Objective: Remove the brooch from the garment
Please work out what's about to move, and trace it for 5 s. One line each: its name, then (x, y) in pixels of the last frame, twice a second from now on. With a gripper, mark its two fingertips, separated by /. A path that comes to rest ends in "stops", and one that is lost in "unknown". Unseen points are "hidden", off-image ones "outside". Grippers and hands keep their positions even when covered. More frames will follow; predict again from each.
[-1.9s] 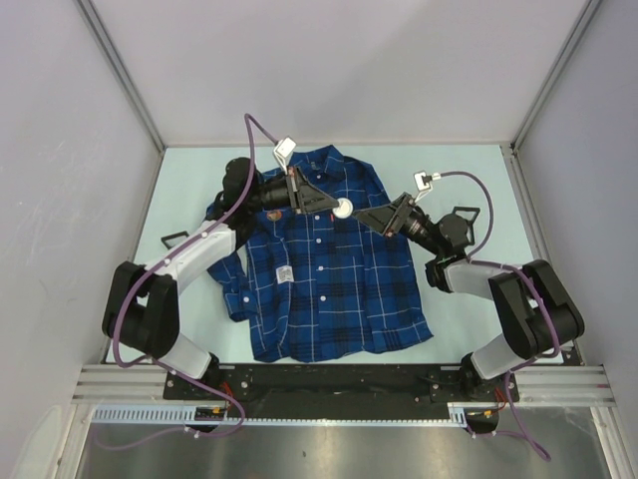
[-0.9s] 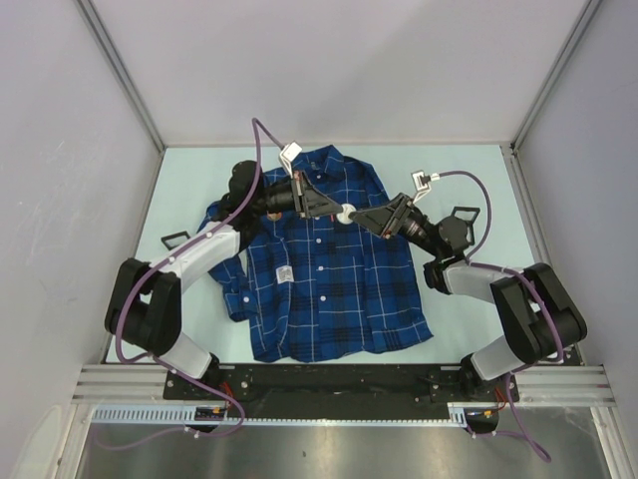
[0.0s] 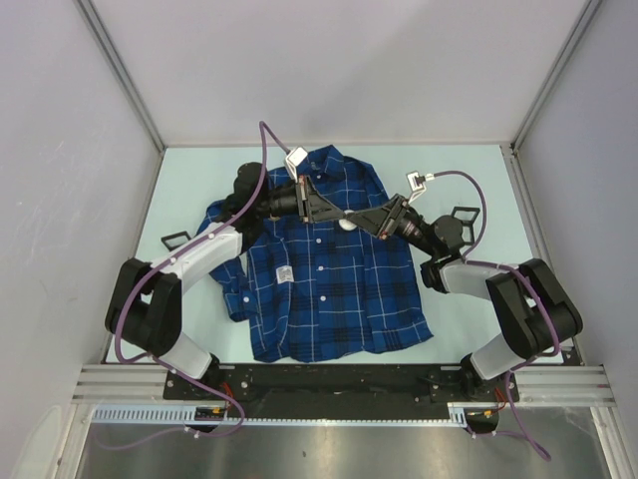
robot's left gripper: (345, 214)/(345, 214) (345, 213)/(345, 213) (342, 208)/(342, 208) (339, 206)/(339, 206) (341, 213)/(341, 213) (333, 209)/(333, 209) stops

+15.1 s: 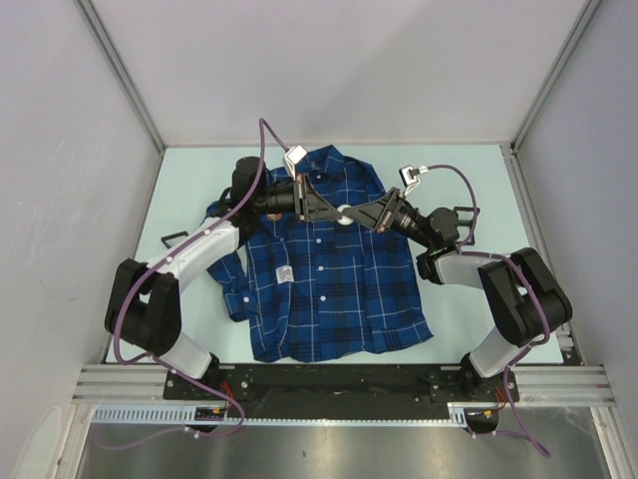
round brooch with white back: (345, 215) (344, 215) (344, 216) (344, 215) (344, 215) (342, 212) (338, 210) (335, 212) (332, 212) stops
robot's left gripper: (341, 215)/(342, 215) (340, 213)/(341, 213) (339, 210)/(340, 210) (340, 211)/(341, 211) (341, 212)/(341, 212) (340, 208)/(340, 208) (334, 201)/(334, 201) (334, 211)/(334, 211) (326, 209)/(326, 209) stops
robot's right gripper: (343, 210)/(343, 210) (343, 210)/(343, 210) (342, 211)/(342, 211) (343, 210)/(343, 210) (343, 210)/(343, 210) (341, 208)/(341, 207) (334, 202)/(335, 201) (328, 215)/(333, 209) (336, 207)/(339, 205) (332, 210)/(334, 210) (330, 211)/(333, 212)

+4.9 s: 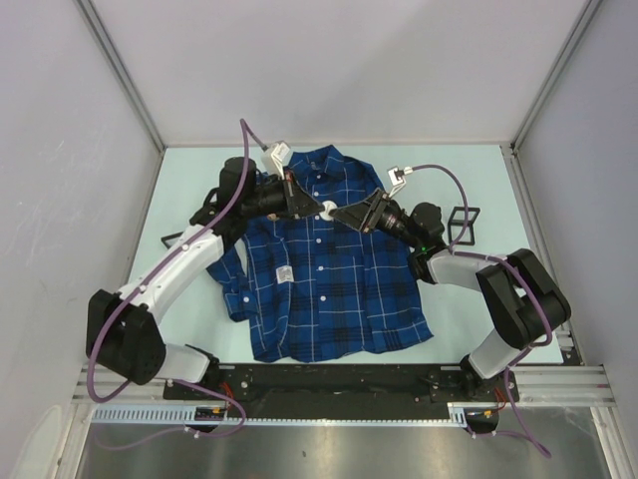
robot's left gripper: (324, 207)/(324, 207) (325, 209)/(325, 209) (325, 210)/(325, 210) (325, 210)/(325, 210) (326, 211)/(326, 211) (327, 209)/(327, 209) (328, 207)/(328, 207) (326, 207)/(326, 207) (325, 203)/(325, 203) (308, 202)/(317, 201) (296, 192)/(308, 193)
robot's right gripper: (330, 211)/(333, 211) (330, 211)/(334, 212) (330, 211)/(332, 212) (330, 212)/(331, 212) (330, 213)/(331, 213) (330, 212)/(331, 211) (329, 209)/(330, 209) (331, 208)/(333, 207) (333, 208)/(334, 207) (354, 202)/(354, 202) (446, 233)/(446, 233)

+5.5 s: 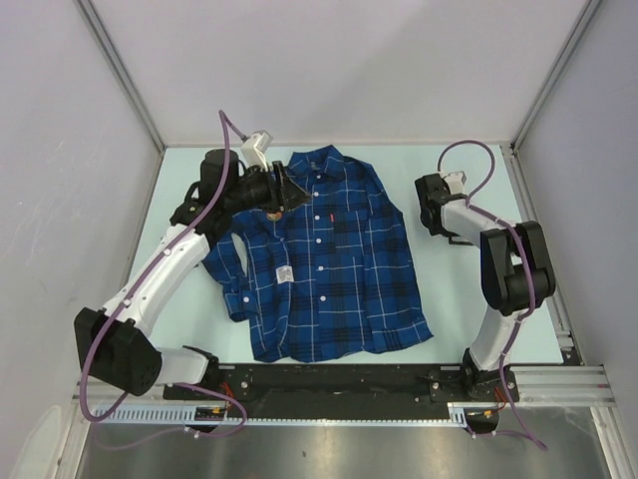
robot's left gripper: (299, 195)/(310, 196) (301, 198)/(312, 198) (301, 198)/(312, 198) (301, 197)/(312, 198) (281, 204)/(290, 201) (266, 205)/(266, 205) (265, 214)/(265, 214) (266, 217)/(266, 217) (264, 220)/(269, 217) (255, 217)/(261, 208) (265, 218)/(270, 207)
robot's right gripper: (470, 232)/(470, 232) (470, 231)/(470, 231) (468, 233)/(469, 233) (444, 230)/(459, 227) (351, 192)/(368, 191) (283, 201)/(292, 201) (277, 208)/(286, 208) (275, 214)/(282, 215) (276, 214)/(276, 214) stops

